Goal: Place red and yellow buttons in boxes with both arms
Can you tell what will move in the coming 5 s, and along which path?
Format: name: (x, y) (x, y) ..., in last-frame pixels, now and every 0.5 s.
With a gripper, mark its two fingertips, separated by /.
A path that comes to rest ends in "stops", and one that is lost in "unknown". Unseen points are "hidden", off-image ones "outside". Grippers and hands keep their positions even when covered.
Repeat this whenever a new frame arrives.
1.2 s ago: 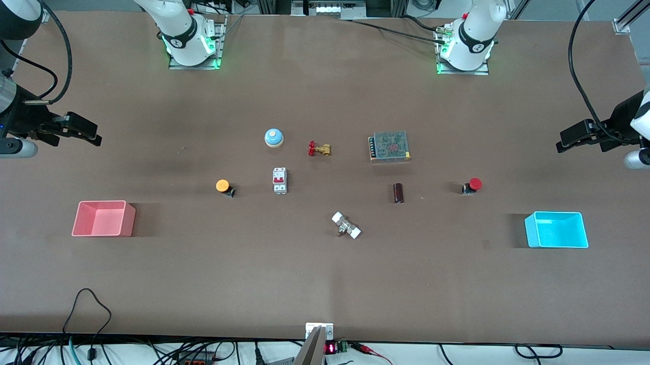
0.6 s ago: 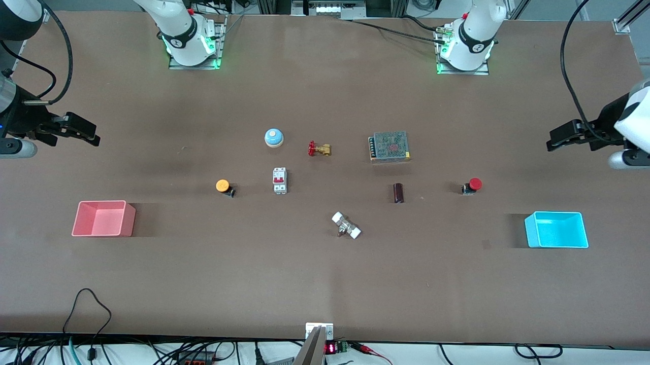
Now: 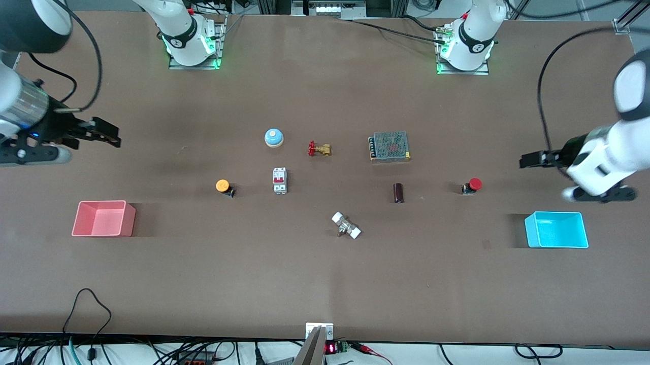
yellow push button: (225, 188) (225, 188) (225, 188) (225, 188) (225, 188) (225, 188) (225, 188) (225, 188) (225, 188) (185, 185) (72, 173)
red push button: (472, 187) (472, 187) (472, 187) (472, 187) (472, 187) (475, 188) (517, 193) (554, 203) (564, 215) (563, 218) (559, 224)
robot's left gripper: (522, 164)/(557, 163) (487, 181)/(516, 180) (467, 182)/(493, 181) (460, 181)/(485, 180) (456, 182)/(478, 183) (461, 184)/(472, 184) (505, 194)/(517, 194) (539, 203)/(551, 202) (548, 217)/(560, 216) (549, 216)/(561, 215) (546, 221)/(558, 221)
robot's right gripper: (78, 145)/(116, 143) (130, 162)/(164, 159) (177, 169)/(207, 171) (197, 178)/(225, 181) (205, 183)/(231, 188) (209, 185)/(234, 190) (212, 187)/(236, 192) (217, 189)/(233, 192) (219, 190)/(231, 192) (178, 192)/(192, 191) (67, 180)/(83, 175)

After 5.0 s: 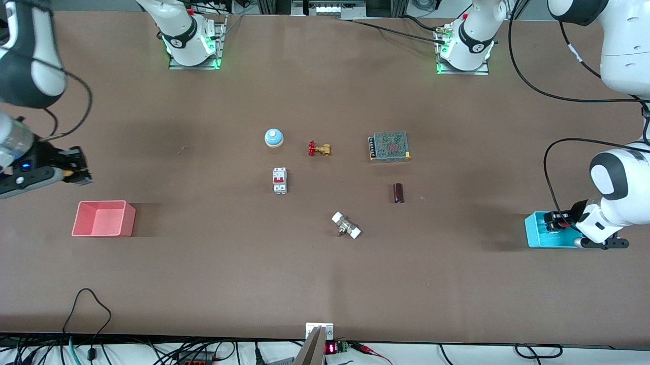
yellow push button: (72, 172) (75, 204) (84, 208) (94, 212) (100, 214) (102, 215) (104, 217) stops
robot's left gripper: (546, 221)/(558, 221) (544, 223)/(558, 223) (549, 227)/(578, 228) (532, 207)/(567, 210) (547, 185)/(584, 184) (558, 160)/(596, 159) (555, 156)/(593, 156) (556, 146)/(594, 146) (554, 142)/(593, 142) (555, 142)/(595, 142) (550, 140)/(590, 141)
robot's right gripper: (69, 180)/(85, 174) (72, 212)/(87, 206) (86, 219)/(99, 214) (94, 219)/(106, 215) (101, 219)/(113, 215) (101, 222)/(113, 218) (102, 223)/(115, 219) (96, 224)/(119, 217) (73, 219)/(103, 210) (54, 174)/(92, 165) (63, 151)/(103, 146)

